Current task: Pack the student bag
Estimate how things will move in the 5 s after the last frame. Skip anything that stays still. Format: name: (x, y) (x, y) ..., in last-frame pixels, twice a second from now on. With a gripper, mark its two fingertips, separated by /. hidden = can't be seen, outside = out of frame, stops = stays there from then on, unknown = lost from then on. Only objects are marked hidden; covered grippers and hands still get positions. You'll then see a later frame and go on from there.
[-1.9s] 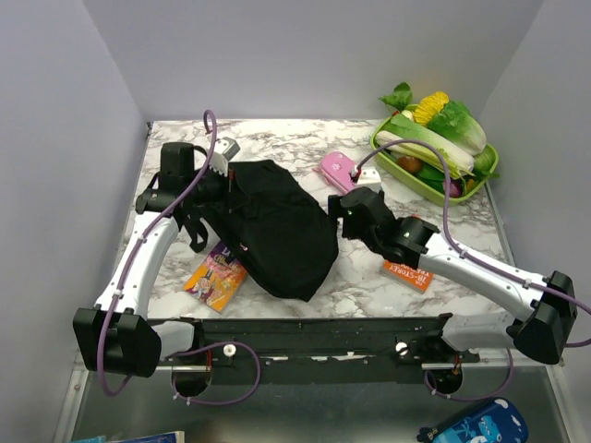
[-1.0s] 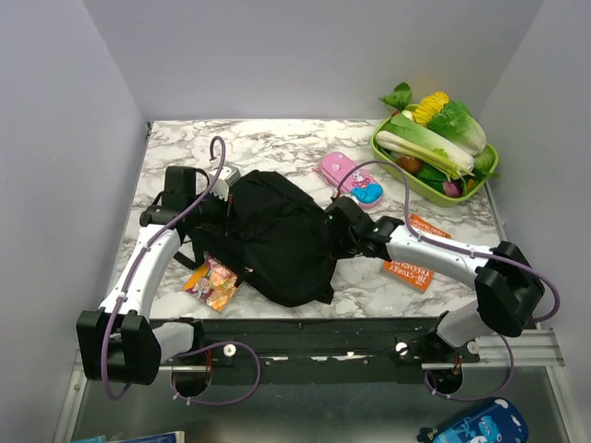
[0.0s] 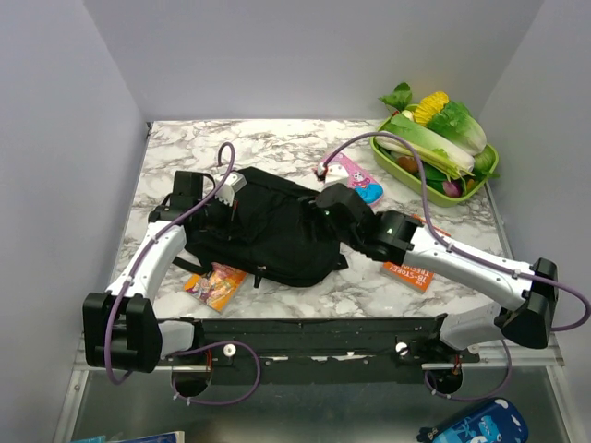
robot's left gripper: (246, 230)/(246, 230) (264, 216)/(264, 216) (268, 217)/(268, 217) (253, 211)/(253, 211) (261, 229)/(261, 229) (263, 230)/(263, 230) (263, 230)/(263, 230) (263, 230)/(263, 230) (262, 229)/(262, 229) (260, 231)/(260, 231) (257, 232)/(257, 232)
robot's right gripper: (299, 225)/(323, 218) (281, 268)/(297, 260) (281, 283)/(296, 274) (310, 267)/(323, 262) (303, 261)/(314, 258) (288, 267)/(303, 261) (292, 266)/(302, 262) (293, 269)/(302, 266) (297, 266)/(297, 266) (310, 263)/(310, 263) (325, 262)/(325, 262)

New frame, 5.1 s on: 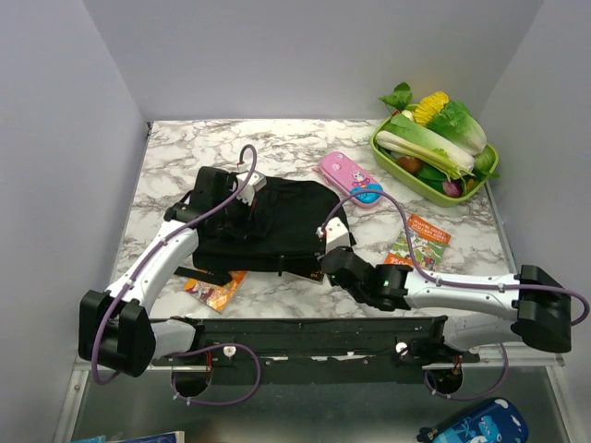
black backpack: (268, 225) (260, 212) (261, 216) (262, 220) (262, 220) (262, 221) (258, 223) (257, 225) (265, 226) (272, 235) (270, 234)
robot's left gripper: (257, 227)/(257, 227) (244, 194)/(244, 194) (231, 197)/(245, 205) (268, 216)/(280, 245) (284, 236)/(289, 266) (288, 239)/(291, 260) (289, 258)/(289, 258) (278, 262)/(278, 262) (271, 254)/(271, 254) (240, 242)/(240, 242) (247, 220)/(248, 244)
robot's right gripper: (328, 258)/(328, 258) (325, 239)/(325, 239) (305, 251)/(305, 251) (296, 266)/(296, 266) (307, 268)/(307, 268) (314, 264)/(314, 264) (318, 255)/(318, 255) (320, 251)/(320, 251) (344, 232)/(344, 232) (350, 240)/(350, 240) (344, 246)/(344, 246)

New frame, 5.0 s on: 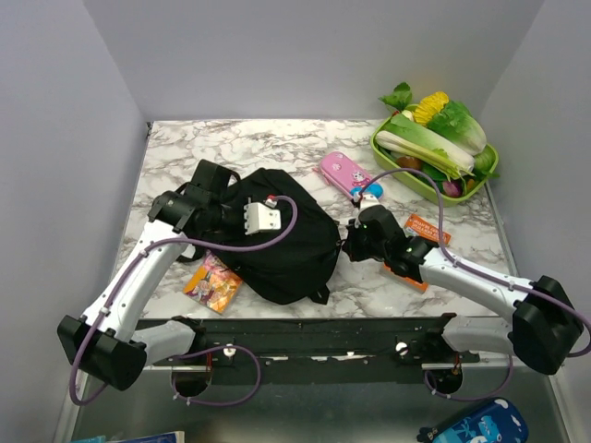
robot's left gripper: (246, 220)/(247, 243) (289, 243)/(293, 274) (312, 262)/(315, 291) (311, 278)/(311, 278) (305, 291)/(305, 291) (296, 295)/(296, 295) (282, 262)/(280, 294) (256, 251)/(252, 281) (258, 245)/(255, 274) (259, 252)/(259, 252) (259, 237)/(259, 237)
robot's right gripper: (344, 246)/(344, 246) (339, 249)/(339, 249) (338, 249)/(338, 249) (341, 245)/(341, 245) (335, 228)/(335, 228) (331, 218)/(331, 218) (332, 210)/(332, 210) (321, 207)/(346, 204) (325, 234)/(345, 233) (318, 256)/(337, 252) (321, 261)/(340, 256)

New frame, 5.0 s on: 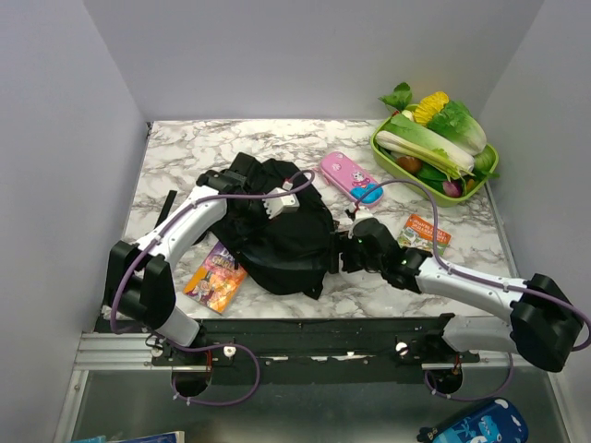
black backpack: (272, 225) (263, 216) (259, 212) stops
orange Treehouse book: (416, 253) (416, 253) (416, 253) (416, 253) (416, 253) (416, 253) (416, 253) (415, 252) (389, 245) (350, 235) (339, 227)
robot's left gripper: (259, 237)/(259, 237) (240, 190)/(240, 190) (232, 195)/(232, 195) (232, 199)/(232, 199) (233, 204)/(233, 204) stops
robot's right gripper: (321, 261)/(340, 257) (304, 247)/(324, 241) (318, 243)/(343, 241) (315, 234)/(335, 234) (339, 234)/(339, 234) (373, 224)/(400, 232) (388, 239)/(413, 246) (399, 246)/(400, 246) (369, 234)/(369, 234) (357, 224)/(357, 224) (353, 223)/(353, 223)

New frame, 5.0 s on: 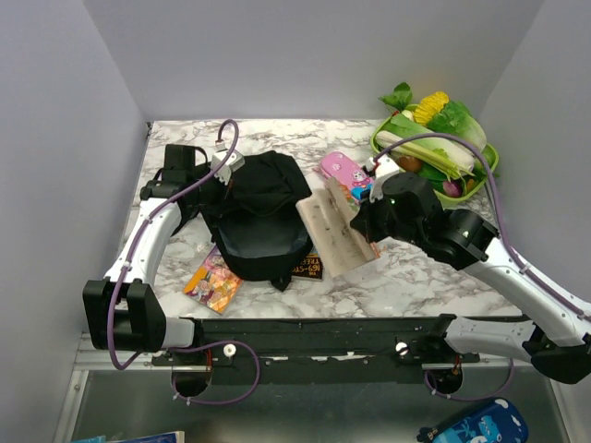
black backpack: (258, 215) (255, 220) (252, 225) (251, 228) (251, 228) (251, 228) (250, 225) (248, 220) (244, 216) (231, 211) (208, 206)
orange Treehouse book: (339, 227) (306, 252) (287, 246) (268, 234) (262, 230) (261, 229) (259, 224) (256, 219) (251, 216) (236, 212) (211, 205)
purple and orange Roald Dahl book: (220, 276) (220, 276) (220, 276) (220, 276) (220, 276) (220, 276) (220, 276) (220, 276) (220, 276) (216, 277) (205, 280)
robot's left gripper: (237, 204)/(237, 204) (243, 198)/(243, 198) (246, 202)/(246, 202) (248, 210)/(248, 210) (247, 209)/(247, 209) (246, 208)/(246, 208) (238, 191)/(238, 191) (219, 186)/(219, 186) (200, 181)/(200, 181) (181, 174)/(181, 174) (169, 168)/(169, 168)
robot's right gripper: (353, 222)/(353, 222) (321, 242)/(321, 242) (289, 236)/(289, 236) (253, 221)/(253, 221) (263, 226)/(274, 216) (269, 250)/(269, 250) (247, 238)/(247, 237) (292, 237)/(320, 227) (314, 249)/(340, 244) (319, 235)/(345, 230) (302, 251)/(329, 243)

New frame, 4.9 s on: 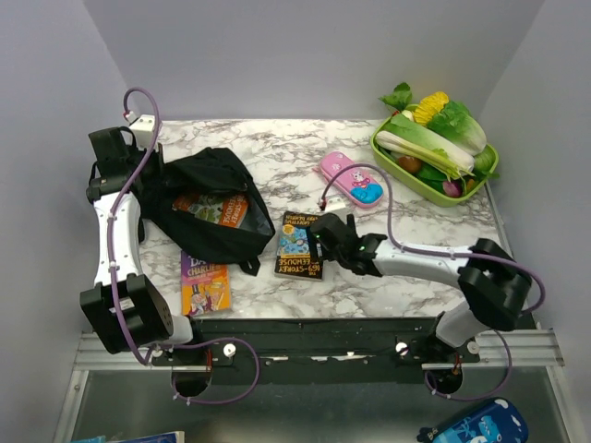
black backpack: (208, 206) (208, 206) (217, 209) (225, 212) (230, 212) stops
orange Treehouse book: (211, 205) (211, 205) (220, 207) (229, 209) (235, 209) (239, 209) (239, 209) (239, 209) (239, 209) (239, 209) hidden
black Treehouse book: (302, 246) (302, 246) (318, 250) (331, 253) (337, 253) (345, 254) (344, 244) (321, 234) (294, 253) (277, 252) (272, 243)
robot's left gripper: (166, 169)/(166, 169) (173, 173)/(173, 173) (201, 183)/(201, 183) (233, 207)/(233, 207) stops
robot's right gripper: (313, 247)/(339, 241) (276, 250)/(303, 239) (294, 258)/(318, 251) (308, 262)/(335, 254) (309, 260)/(333, 255) (332, 259)/(332, 259) (350, 238)/(350, 238) (341, 218)/(341, 218) (299, 235)/(299, 235) (283, 241)/(283, 241) (275, 222)/(275, 222)

